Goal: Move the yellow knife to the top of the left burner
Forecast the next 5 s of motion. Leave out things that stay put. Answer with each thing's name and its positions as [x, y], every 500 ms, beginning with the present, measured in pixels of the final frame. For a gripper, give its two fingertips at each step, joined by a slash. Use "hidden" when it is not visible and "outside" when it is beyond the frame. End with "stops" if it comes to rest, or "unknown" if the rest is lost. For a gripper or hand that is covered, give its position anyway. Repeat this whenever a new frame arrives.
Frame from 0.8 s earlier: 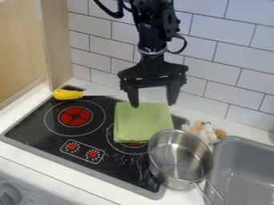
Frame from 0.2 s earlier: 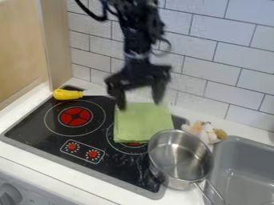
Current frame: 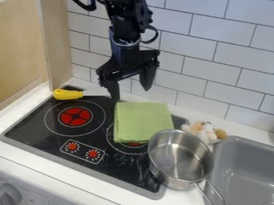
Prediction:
yellow-handled knife: [81, 94] [81, 94] [81, 94] [81, 94] [81, 94] [82, 93] [82, 87] [83, 82] [82, 83] [77, 92] [72, 102]
black robot gripper: [116, 102]/[147, 90] [108, 91]/[129, 73] [93, 86]/[108, 64] [72, 92]/[83, 70] [60, 104]/[69, 84] [59, 108]/[69, 89] [59, 100]/[68, 85] [60, 92]/[66, 81] [56, 91]/[62, 82] [47, 100]/[55, 89] [39, 109]/[48, 97]

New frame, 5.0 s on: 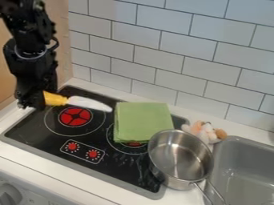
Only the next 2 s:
yellow-handled knife: [72, 102] [66, 117] [62, 128] stops
black robot gripper: [39, 109]/[48, 97] [31, 126]/[42, 114] [28, 138]/[39, 125] [26, 143]/[44, 118] [26, 144]/[45, 116]

